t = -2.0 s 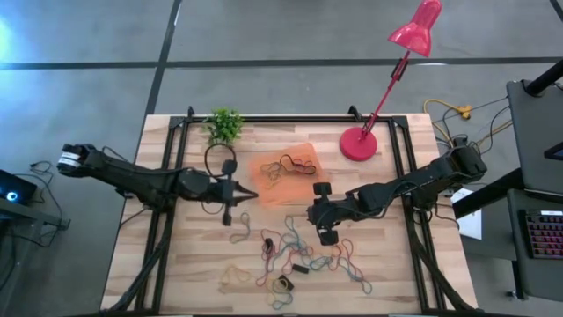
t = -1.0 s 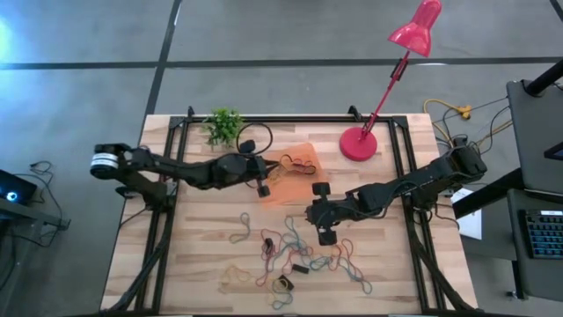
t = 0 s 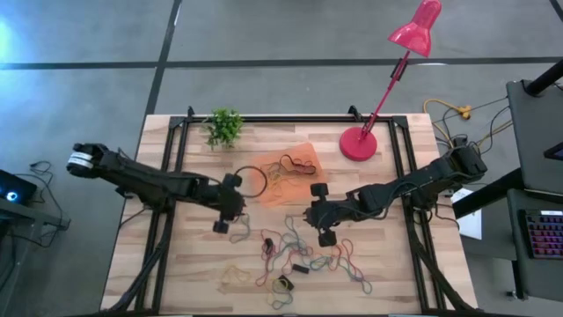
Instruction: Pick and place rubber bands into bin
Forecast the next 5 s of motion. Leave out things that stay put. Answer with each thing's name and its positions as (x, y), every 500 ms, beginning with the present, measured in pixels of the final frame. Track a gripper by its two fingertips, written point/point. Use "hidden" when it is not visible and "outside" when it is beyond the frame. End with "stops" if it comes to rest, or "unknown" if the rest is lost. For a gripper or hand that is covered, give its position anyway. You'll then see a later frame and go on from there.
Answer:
gray rubber band: (241, 229) hidden hidden hidden hidden hidden hidden (243, 230) (256, 226) (271, 200) (277, 174)
robot's left gripper: (246, 208)/(245, 214) (248, 220)/(245, 225) (249, 223)/(246, 228) (250, 226)/(246, 230) (248, 230)/(244, 234) (250, 227)/(247, 232) (249, 231)/(246, 235) (248, 232)/(248, 232) (254, 219)/(254, 219) (271, 191)/(271, 191) (275, 165)/(275, 165)

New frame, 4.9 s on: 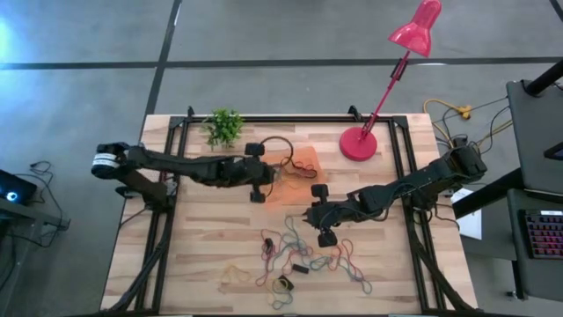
robot's left gripper: (275, 170)/(275, 170) (274, 160)/(274, 160) (273, 159)/(274, 164) (268, 194)/(267, 200) (258, 217)/(257, 223) (252, 211)/(251, 217) stops
robot's right gripper: (303, 219)/(303, 216) (303, 219)/(303, 216) (303, 220)/(303, 217) (308, 246)/(308, 242) (305, 264)/(304, 260) (303, 272)/(301, 263) (300, 272)/(298, 261) (298, 276)/(296, 266) (298, 275)/(297, 271) stops

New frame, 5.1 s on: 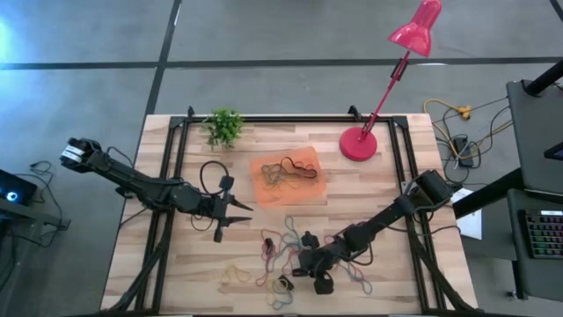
flat black band: (300, 272) (301, 271) (301, 268) (301, 233) hidden hidden hidden (309, 185) stops
robot's right gripper: (300, 275)/(299, 272) (302, 273)/(302, 273) (301, 271)/(301, 271) (298, 232)/(298, 232) (293, 181)/(293, 181) (293, 178)/(295, 173) (299, 213)/(298, 204) (301, 229)/(300, 222) (302, 242)/(302, 235) stops

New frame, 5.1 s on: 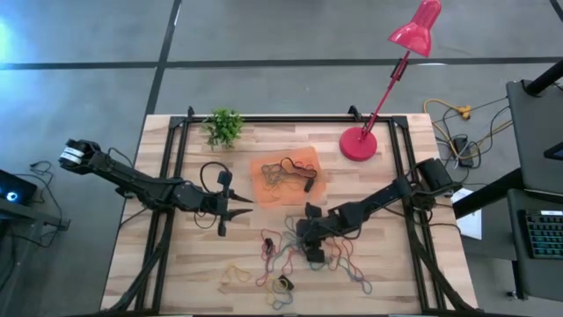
blue-gray rubber band: (297, 247) (296, 246) (294, 232) (296, 197) (298, 184) (298, 181) stops
robot's left gripper: (253, 202)/(253, 208) (253, 202)/(253, 208) (253, 202)/(253, 208) (253, 202)/(253, 208) (253, 202)/(253, 208) (253, 202)/(253, 208) (253, 202)/(253, 208) (256, 219)/(255, 225) (270, 229)/(268, 234) (269, 236)/(266, 241) (269, 239)/(267, 243)
robot's right gripper: (300, 242)/(300, 238) (301, 237)/(301, 237) (297, 213)/(297, 213) (297, 174)/(297, 174) (301, 160)/(301, 160) (304, 154)/(304, 154) (300, 163)/(301, 160) (303, 193)/(303, 185) (311, 223)/(309, 216) (314, 230)/(314, 225) (314, 233)/(314, 229)

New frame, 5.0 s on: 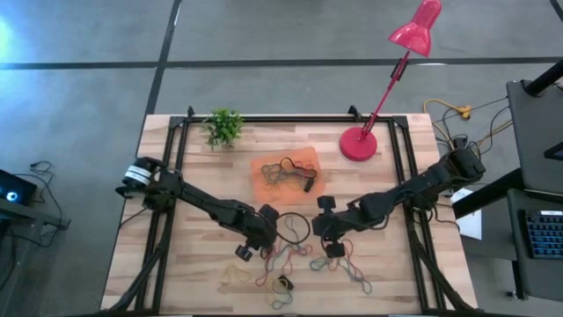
short black band: (268, 246) (269, 245) (274, 232) (278, 185) (276, 173) stops
robot's left gripper: (269, 239)/(267, 243) (269, 238)/(269, 238) (274, 229)/(274, 229) (275, 176)/(275, 176) (272, 169)/(272, 171) (268, 174)/(268, 179) (265, 187)/(265, 192) stops
robot's right gripper: (314, 233)/(314, 229) (314, 232)/(313, 228) (315, 234)/(314, 230) (313, 232)/(313, 229) (313, 231)/(313, 228) (326, 231)/(326, 227) (329, 241)/(329, 236) (334, 247)/(335, 237) (332, 246)/(333, 237) (333, 242)/(334, 238) (333, 236)/(333, 236)

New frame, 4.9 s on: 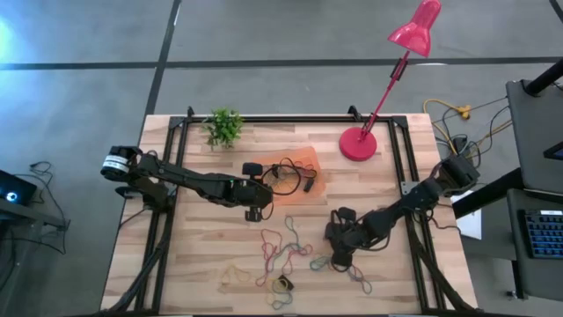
red rubber band: (333, 252) (333, 252) (333, 252) (333, 252) hidden hidden hidden hidden (331, 247) (327, 244) (323, 242)

